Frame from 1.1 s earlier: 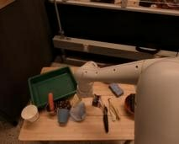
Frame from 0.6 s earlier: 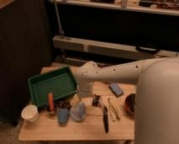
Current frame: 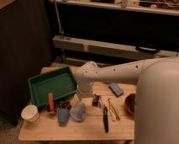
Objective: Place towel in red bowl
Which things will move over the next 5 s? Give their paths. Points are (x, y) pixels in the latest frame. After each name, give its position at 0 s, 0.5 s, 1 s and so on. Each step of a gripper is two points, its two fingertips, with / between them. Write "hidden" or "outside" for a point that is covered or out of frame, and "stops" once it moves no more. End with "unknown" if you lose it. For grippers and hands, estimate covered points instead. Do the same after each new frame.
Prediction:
grey-blue towel: (78, 112) (78, 112) (78, 112) (78, 112) (78, 112) (78, 112) (84, 109) (80, 111) (78, 103) (77, 94) (76, 92)
robot's right gripper: (75, 105)/(92, 98) (75, 105)/(92, 98) (75, 105)/(92, 98) (75, 106)/(92, 98) (75, 110)/(91, 101) (77, 115)/(91, 107) (82, 113)/(86, 110) (82, 112)/(83, 112) (80, 105)/(81, 104) (79, 94)/(81, 94) (79, 94)/(80, 94)

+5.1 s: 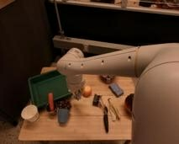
grey-blue towel: (76, 92) (85, 88) (96, 85) (106, 86) (116, 87) (136, 91) (154, 100) (150, 105) (144, 105) (140, 103) (137, 103)
robot's right gripper: (79, 94)/(80, 93) (86, 90)/(87, 90) (101, 85)/(102, 85) (107, 86)/(108, 85) (117, 86)/(119, 85) (141, 92)/(142, 92) (159, 104)/(161, 104) (154, 110)/(155, 110) (146, 110)/(147, 110) (141, 106)/(145, 107) (133, 105)/(149, 105)

